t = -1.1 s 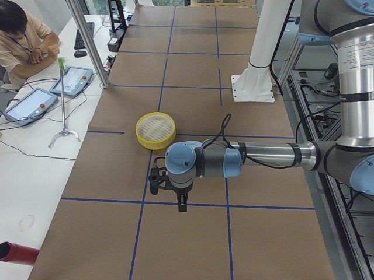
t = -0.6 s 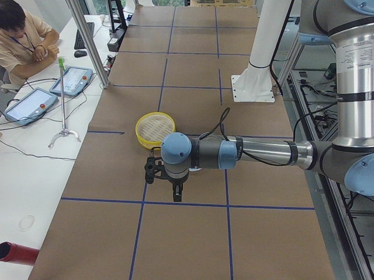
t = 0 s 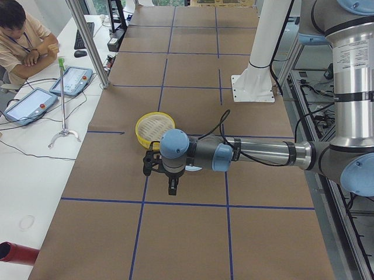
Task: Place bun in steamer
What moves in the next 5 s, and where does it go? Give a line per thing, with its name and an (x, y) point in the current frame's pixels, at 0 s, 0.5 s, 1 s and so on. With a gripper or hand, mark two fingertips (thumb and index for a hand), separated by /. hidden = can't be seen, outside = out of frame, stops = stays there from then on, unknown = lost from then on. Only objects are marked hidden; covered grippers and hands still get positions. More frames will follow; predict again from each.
white bun: hidden hidden (191, 156) (191, 156) (191, 156) (182, 147) (170, 134) (159, 122) (155, 122) (156, 128) (158, 128)
black robot gripper: (172, 195)/(173, 189) (179, 177)/(179, 171) (185, 164)/(185, 158) (191, 163)/(190, 157) (197, 162)/(194, 156) (189, 152)/(186, 146) (177, 140)/(174, 134) (165, 127)/(162, 122) (161, 127)/(159, 122) (160, 132)/(160, 126) (161, 132)/(161, 127)
human hand on the left: (51, 46)/(57, 47) (51, 46)/(57, 46) (51, 43)/(57, 44) (51, 36)/(56, 38) (51, 30)/(56, 31) (51, 29)/(55, 31) (50, 30)/(54, 32) (49, 32)/(53, 33) (50, 34)/(54, 36) (51, 38)/(56, 39) (50, 40)/(55, 42)
human hand on the right: (27, 57)/(27, 65) (29, 55)/(28, 63) (30, 54)/(29, 61) outside outside outside outside (34, 35)/(32, 38) (36, 35)/(34, 40) (38, 36)/(37, 42) (39, 38)/(39, 44)

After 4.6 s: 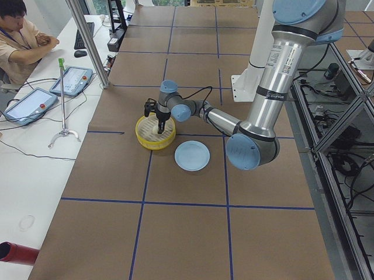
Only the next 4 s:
black robot gripper: (160, 133)/(160, 128) (162, 132)/(162, 127) (160, 127)/(161, 122) (159, 122)/(159, 117) (157, 117)/(158, 112) (159, 139)/(160, 134) (163, 168)/(164, 162) (166, 197)/(168, 191) (175, 203)/(176, 198)
human hand on the left: (51, 38)/(56, 40) (50, 41)/(55, 42) (51, 42)/(56, 44) (52, 43)/(57, 45) (53, 45)/(59, 46) (52, 45)/(57, 47) (49, 45)/(53, 49) (47, 45)/(50, 50) (47, 45)/(51, 50)
human hand on the right: (39, 36)/(38, 43) (39, 38)/(39, 45) (38, 39)/(39, 46) (37, 39)/(39, 46) (37, 40)/(39, 47) (42, 42)/(43, 49) (48, 44)/(49, 50) (54, 47)/(55, 52) (53, 46)/(55, 51)

